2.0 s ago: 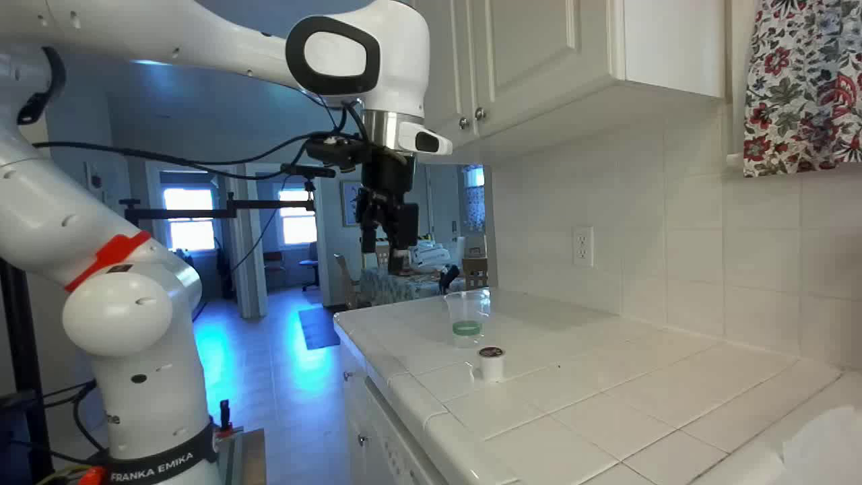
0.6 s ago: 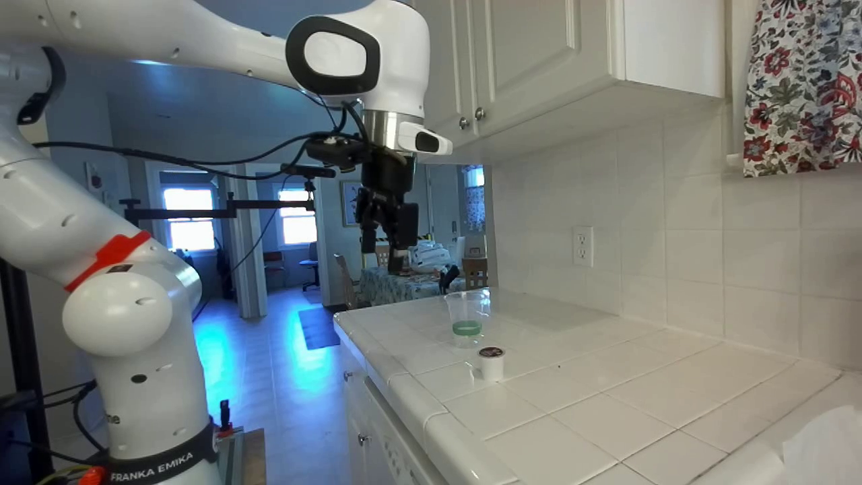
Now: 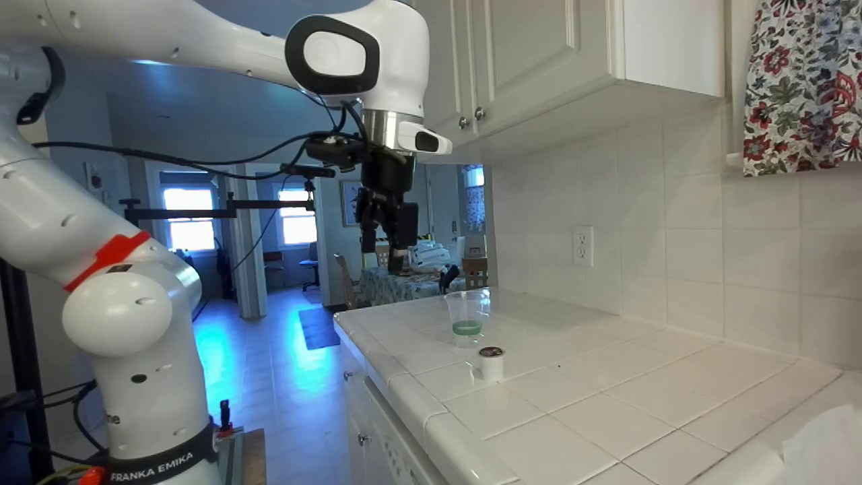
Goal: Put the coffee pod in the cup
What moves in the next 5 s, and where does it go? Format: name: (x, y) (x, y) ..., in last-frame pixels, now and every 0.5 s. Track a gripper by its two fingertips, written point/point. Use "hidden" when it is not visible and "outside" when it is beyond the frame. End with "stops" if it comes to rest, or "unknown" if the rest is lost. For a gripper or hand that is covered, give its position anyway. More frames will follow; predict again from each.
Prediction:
gripper: (394, 272)/(369, 255) (418, 266)/(393, 249) (470, 270)/(434, 256) (489, 284)/(449, 271) (501, 296)/(460, 283) (501, 297)/(461, 284) (509, 305)/(475, 291) (505, 327)/(477, 311) (502, 339)/(476, 323) (503, 352)/(476, 337) (504, 355)/(478, 342)

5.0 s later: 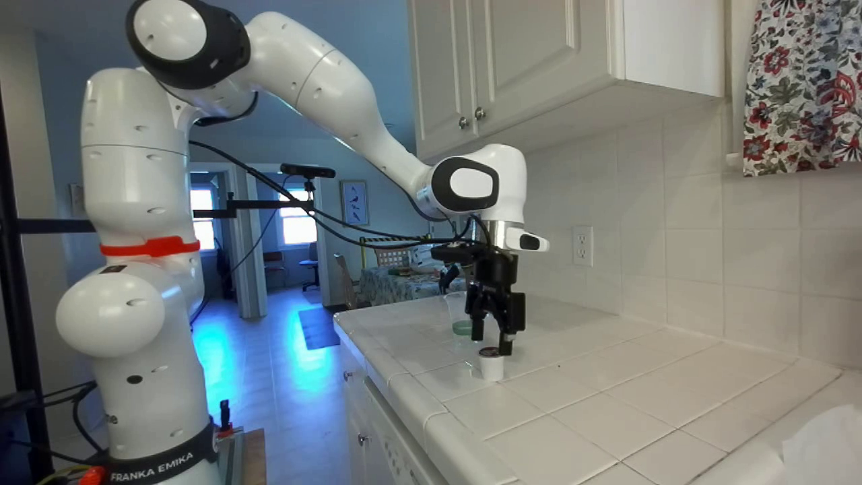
white coffee pod: (492, 364) (493, 364) (493, 340) (494, 314) (494, 293) (493, 278) (491, 265) (486, 275) (480, 281) (471, 287) (468, 292)
gripper: (504, 355)/(478, 342) (498, 359)/(483, 351) (502, 355)/(486, 347) (500, 315)/(484, 311) (496, 273)/(479, 273) (496, 256)/(479, 257) (498, 255)/(482, 256) (493, 265)/(476, 266) (487, 270)/(470, 270) (477, 276)/(461, 276) (475, 282)/(458, 282)

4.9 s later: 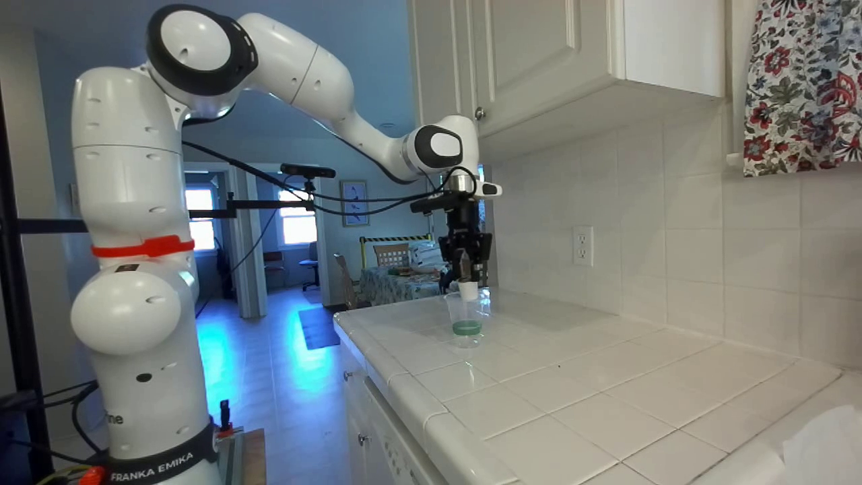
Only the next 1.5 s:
white coffee pod: (469, 291) (466, 294) (470, 325) (471, 334)

